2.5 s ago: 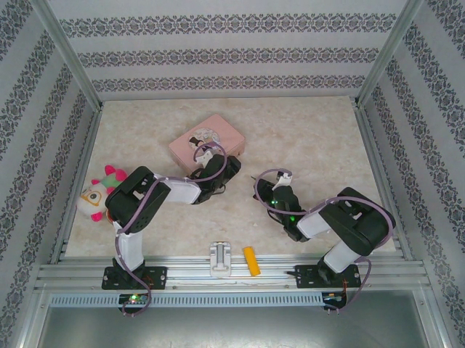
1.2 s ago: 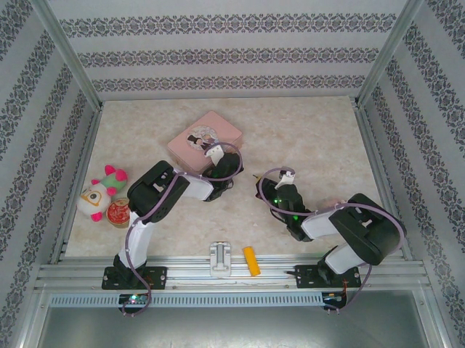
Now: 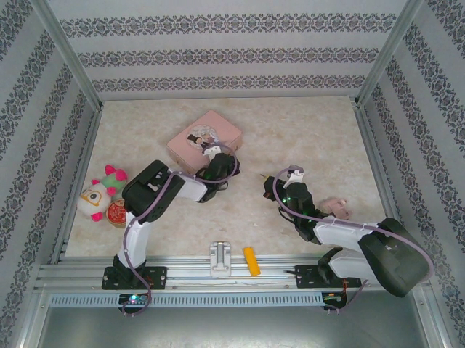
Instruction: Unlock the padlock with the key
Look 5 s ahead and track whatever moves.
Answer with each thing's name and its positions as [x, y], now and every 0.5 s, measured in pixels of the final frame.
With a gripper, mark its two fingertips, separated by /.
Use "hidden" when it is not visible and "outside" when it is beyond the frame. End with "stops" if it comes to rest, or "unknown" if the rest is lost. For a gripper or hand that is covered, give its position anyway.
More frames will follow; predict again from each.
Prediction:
pink tin box: [205, 142] [209, 143] [210, 142] [211, 140] [213, 139] stops
small metal key: [264, 176] [262, 179] [259, 181] [254, 177] [249, 168] [248, 170] [248, 170] [248, 167] stops
robot's right gripper: [267, 177]/[267, 177] [266, 182]/[266, 182] [263, 182]/[263, 182] [258, 178]/[258, 178] [252, 168]/[253, 168] [252, 171]/[252, 171] [252, 170]/[252, 171] [254, 167]/[254, 167] stops

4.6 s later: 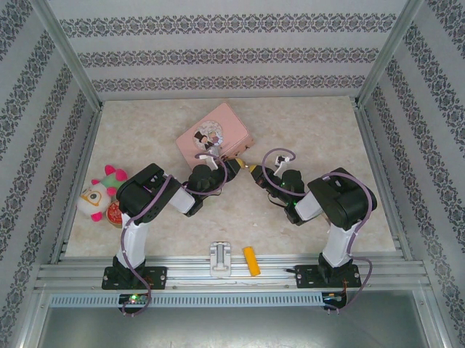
robot's left gripper: [239, 163]/[240, 162] [238, 160]/[239, 160] [236, 159]/[237, 158] [236, 159]/[237, 158] [238, 159]/[239, 158] [239, 159]/[242, 157] [242, 162]/[244, 160] [243, 163]/[246, 162] [245, 168]/[254, 160] [243, 174]/[250, 166] [237, 180]/[243, 171]
robot's right gripper: [251, 168]/[251, 168] [249, 165]/[249, 165] [247, 162]/[247, 162] [247, 162]/[247, 162] [245, 161]/[245, 161] [246, 160]/[246, 160] [249, 163]/[249, 163] [249, 165]/[249, 165] [249, 168]/[249, 168] [245, 170]/[245, 170] [242, 172]/[242, 172]

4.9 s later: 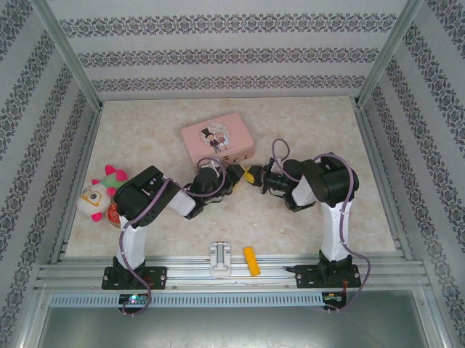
small metal key: [243, 170] [240, 170] [239, 171] [239, 172] [239, 173] [238, 176] [237, 178] [236, 180] stops
robot's left gripper: [238, 180]/[244, 171] [235, 178]/[240, 172] [226, 175]/[234, 168] [229, 172]/[235, 166] [234, 170]/[236, 169] [233, 171]/[234, 169] [230, 175]/[231, 173] stops
robot's right gripper: [243, 172]/[243, 172] [242, 172]/[242, 172] [241, 173]/[241, 173] [241, 173]/[241, 173] [240, 174]/[240, 174] [244, 176]/[245, 181] [240, 180]/[243, 180] [237, 189]/[242, 187] [235, 187]/[241, 183] [234, 187]/[239, 183] [234, 183]/[236, 182]

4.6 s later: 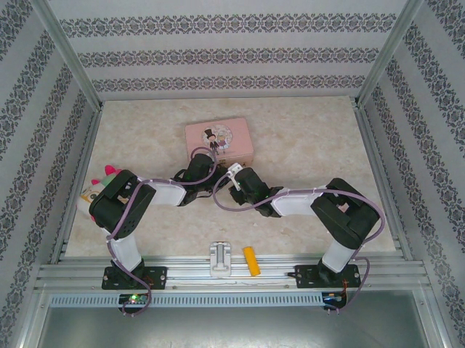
robot's right gripper: [233, 187]/[239, 183] [234, 183]/[235, 183] [235, 183]/[236, 182] [235, 181]/[235, 181] [235, 181]/[236, 181] [239, 166]/[242, 166] [234, 184]/[239, 182] [231, 184]/[235, 181] [230, 184]/[234, 182] [229, 185]/[235, 181] [231, 181]/[233, 179]

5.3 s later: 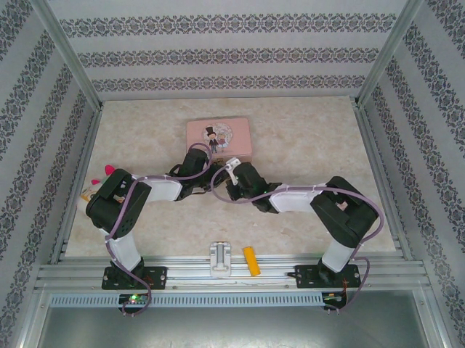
brass padlock: hidden [232, 168] [232, 166] [232, 167] [232, 167] [231, 166] [230, 165] [229, 163] stops
robot's left gripper: [228, 177]/[230, 175] [230, 183]/[237, 176] [217, 176]/[232, 166] [203, 155]/[227, 154] [202, 154]/[226, 155] [193, 147]/[218, 146] [185, 144]/[208, 140] [187, 141]/[209, 136] [188, 139]/[210, 136] [187, 143]/[210, 140] [186, 145]/[209, 142]
robot's right gripper: [231, 180]/[231, 180] [237, 175]/[237, 175] [235, 172]/[235, 172] [237, 174]/[237, 174] [237, 171]/[238, 172] [241, 174]/[245, 176] [236, 169]/[245, 170] [230, 166]/[240, 166] [228, 166]/[235, 166] [228, 166]/[231, 167] [227, 166]/[229, 167]

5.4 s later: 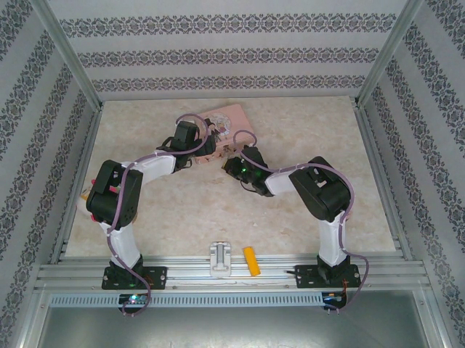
brass padlock: [226, 160] [227, 158] [230, 154] [233, 152] [237, 149] [241, 153] [245, 166] [248, 179] stops
robot's left gripper: [187, 146]/[209, 143] [188, 147]/[210, 144] [189, 147]/[211, 144] [190, 148]/[212, 145] [190, 148]/[212, 145] [189, 149]/[210, 145] [187, 152]/[208, 146] [187, 154]/[207, 147] [185, 153]/[203, 144] [187, 151]/[202, 142] [191, 140]/[200, 134]
robot's right gripper: [227, 164]/[229, 165] [229, 161]/[229, 162] [230, 158]/[231, 159] [238, 150]/[238, 151] [245, 149]/[245, 150] [241, 164]/[242, 164] [246, 185]/[247, 185] [248, 182]/[256, 185] [248, 140]/[267, 144] [242, 120]/[257, 123] [246, 126]/[255, 128]

